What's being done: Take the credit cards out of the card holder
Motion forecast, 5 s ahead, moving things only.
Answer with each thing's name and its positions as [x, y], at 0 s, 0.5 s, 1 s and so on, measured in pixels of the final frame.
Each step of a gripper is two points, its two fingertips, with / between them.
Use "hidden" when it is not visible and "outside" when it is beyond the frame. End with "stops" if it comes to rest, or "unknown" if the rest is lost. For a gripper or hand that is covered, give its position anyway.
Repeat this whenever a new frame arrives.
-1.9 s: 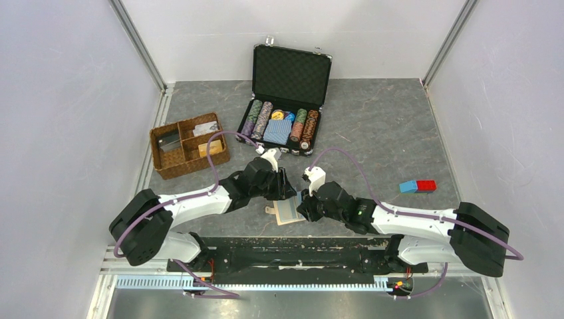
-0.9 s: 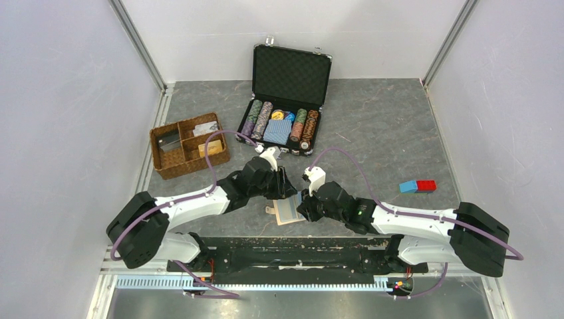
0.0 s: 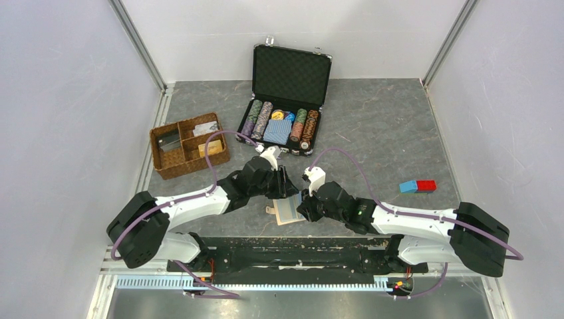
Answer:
robot's left gripper: [291, 191]/[298, 190] [291, 192]/[297, 192] [290, 193]/[296, 192] [289, 193]/[295, 193] [288, 194]/[294, 193] [287, 194]/[294, 194] [287, 194]/[294, 194] [286, 194]/[293, 194] [275, 191]/[284, 190] [284, 197]/[290, 197] [282, 203]/[285, 202]
robot's right gripper: [298, 208]/[300, 206] [298, 208]/[300, 206] [298, 208]/[302, 205] [299, 206]/[303, 204] [300, 207]/[303, 205] [300, 207]/[304, 205] [298, 207]/[304, 203] [301, 209]/[306, 206] [310, 205]/[316, 203] [306, 203]/[310, 201] [296, 207]/[300, 205]

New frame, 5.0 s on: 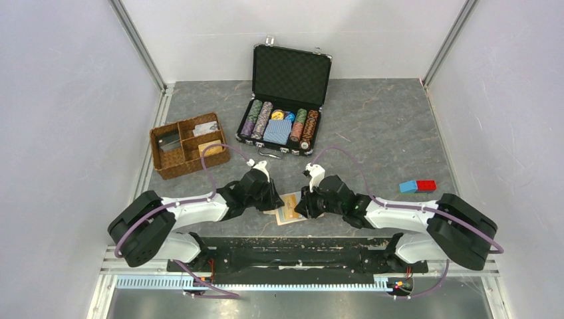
orange credit card: [291, 207] [291, 207] [291, 207] [291, 207] [291, 207] [291, 207] [292, 207] [297, 208] [302, 209] stops
robot's left gripper: [281, 203]/[283, 203] [281, 204]/[281, 204] [282, 204]/[282, 204] [282, 205]/[282, 205] [282, 205]/[282, 205] [282, 205]/[282, 205] [282, 205]/[282, 205] [279, 206]/[279, 206] [276, 206]/[281, 205] [286, 204]/[290, 203] [296, 206]/[297, 206]
robot's right gripper: [295, 208]/[299, 206] [296, 209]/[301, 207] [294, 208]/[299, 207] [294, 209]/[298, 208] [295, 207]/[299, 207] [294, 206]/[298, 206] [298, 206]/[298, 206] [305, 209]/[305, 209] [311, 207]/[311, 207] [313, 210]/[315, 210] [312, 210]/[316, 209]

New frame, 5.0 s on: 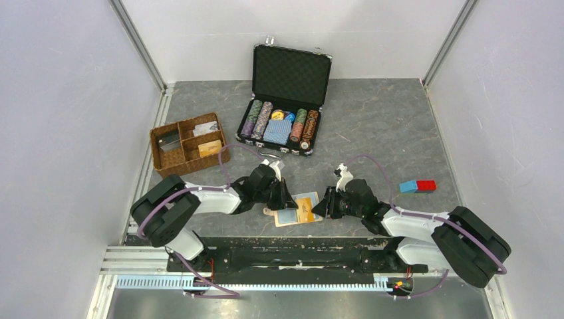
orange credit card: [305, 210] [307, 209] [310, 209] [315, 206] [317, 200] [315, 203] [313, 207] [310, 218] [311, 220] [314, 203] [317, 183]
robot's left gripper: [297, 206]/[297, 206] [300, 207]/[300, 207] [300, 207]/[302, 207] [300, 207]/[302, 207] [302, 198]/[309, 197] [309, 196]/[309, 196] [307, 208]/[307, 208] [303, 218]/[303, 218] [305, 217]/[305, 217] [293, 189]/[298, 191] [294, 179]/[299, 180]
robot's right gripper: [312, 210]/[316, 209] [310, 209]/[315, 208] [314, 207]/[316, 207] [322, 203]/[323, 203] [321, 197]/[321, 197] [318, 195]/[319, 195] [314, 201]/[318, 193] [313, 209]/[314, 202] [312, 207]/[312, 207] [313, 186]/[313, 186] [324, 169]/[324, 169]

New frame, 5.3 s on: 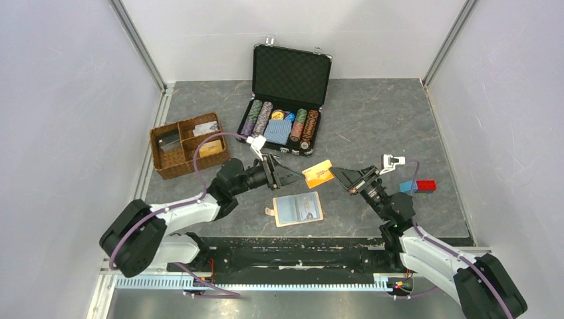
orange credit card: [318, 174] [321, 169] [316, 165] [289, 149] [245, 138] [214, 147] stops
robot's left gripper: [301, 176]/[305, 176] [309, 171]/[309, 170] [310, 169]/[310, 169] [277, 147]/[277, 147] [227, 134]/[227, 134] [204, 141]/[204, 141] [203, 141]/[203, 141] [206, 140]/[206, 140] [208, 139]/[208, 139] [208, 143]/[209, 142] [204, 145]/[207, 143]
robot's right gripper: [331, 167]/[331, 167] [335, 163]/[334, 163] [333, 164]/[333, 164] [320, 179]/[330, 178] [322, 186]/[338, 176] stops

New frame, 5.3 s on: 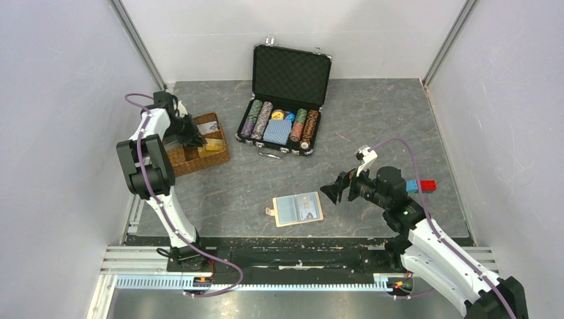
robot's left gripper: [203, 145]/[206, 143] [200, 146]/[202, 144] [202, 137]/[206, 135] [233, 145]/[241, 143] [257, 192]/[266, 191] [260, 200]/[268, 199] [277, 203]/[284, 203] [286, 203]/[292, 203] [287, 202]/[293, 202] [287, 203]/[293, 203] [289, 208]/[295, 207]
robot's right gripper: [321, 187]/[338, 177] [320, 187]/[338, 177] [320, 187]/[338, 178] [322, 190]/[340, 183] [324, 191]/[342, 185] [318, 201]/[334, 196] [311, 205]/[319, 202] [310, 204]/[316, 202] [309, 203]/[314, 201] [309, 207]/[313, 205] [310, 207]/[312, 207]

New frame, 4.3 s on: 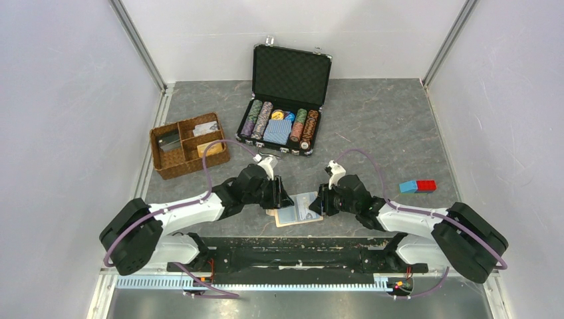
silver credit card: [307, 207] [305, 207] [304, 207] [304, 207] [304, 207] [304, 207] [303, 207] [303, 207] [301, 207] [298, 206] [291, 206]
robot's left gripper: [287, 203]/[293, 203] [289, 205]/[295, 205] [291, 207]/[296, 207] [291, 207]/[297, 207] [292, 207]/[298, 207] [294, 207]/[299, 207] [297, 208]/[299, 208] [299, 206]/[299, 206] [296, 205]/[296, 205] [292, 204]/[292, 204] [285, 205]/[285, 205]

